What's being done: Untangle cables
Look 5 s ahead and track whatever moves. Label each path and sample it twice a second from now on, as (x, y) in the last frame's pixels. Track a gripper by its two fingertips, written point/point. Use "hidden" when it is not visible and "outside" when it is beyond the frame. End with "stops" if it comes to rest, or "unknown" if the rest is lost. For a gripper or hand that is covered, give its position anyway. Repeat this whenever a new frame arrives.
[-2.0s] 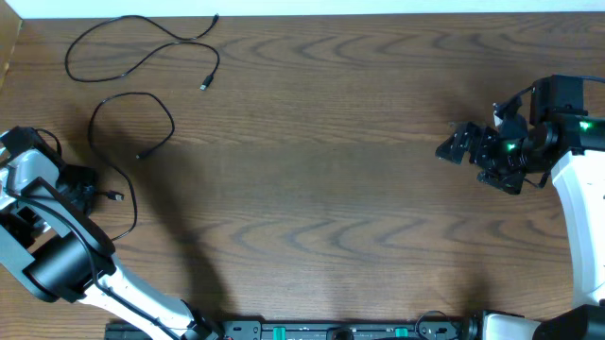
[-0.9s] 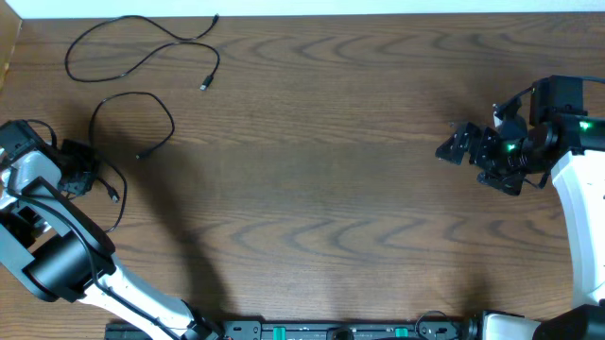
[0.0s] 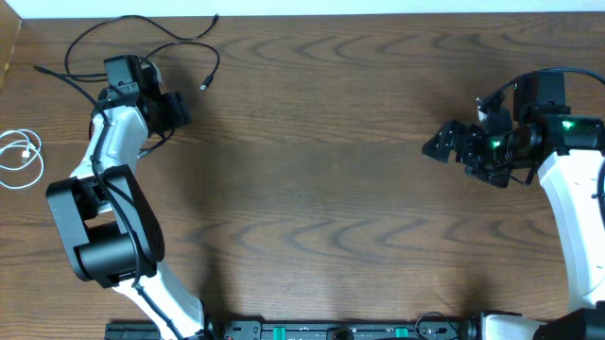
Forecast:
black USB cable: (115, 162) (115, 163) (108, 170) (102, 173) stops
robot's left gripper: (158, 118)/(184, 110) (160, 134)/(186, 132) (162, 138)/(164, 138) (145, 139)/(150, 138) (114, 124)/(148, 104) (174, 108)/(205, 86) (162, 187)/(214, 184) (157, 230)/(215, 233) stops
robot's right gripper: (424, 149)/(463, 168) (419, 151)/(458, 169) (419, 153)/(458, 171) (419, 154)/(458, 172) (419, 153)/(458, 171) (414, 163)/(452, 179) (442, 185)/(488, 193) (460, 233)/(514, 234) (457, 244)/(511, 246) (460, 250)/(515, 255) (451, 203)/(506, 199)

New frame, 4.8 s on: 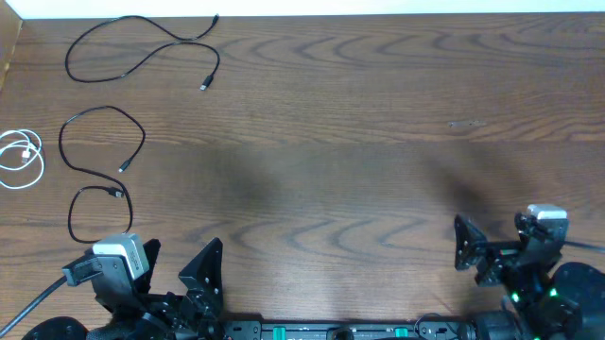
robot's left gripper: (158, 231)/(216, 234) (158, 231)/(216, 234) (158, 231)/(216, 234) (158, 231)/(216, 234) (158, 231)/(216, 234) (158, 231)/(216, 234) (158, 231)/(216, 234) (158, 231)/(216, 234) (160, 235)/(217, 237) (153, 205)/(209, 205) (182, 184)/(231, 192)
robot's right gripper: (457, 219)/(513, 218) (447, 194)/(500, 189) (441, 192)/(492, 187) (438, 194)/(488, 188) (438, 194)/(491, 186) stops

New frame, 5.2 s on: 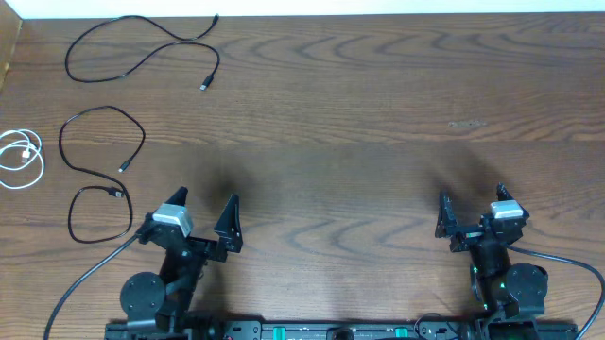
robot's left gripper: (187, 187)/(235, 195) (178, 182)/(226, 186) (175, 192)/(221, 189) (170, 192)/(218, 189) stops

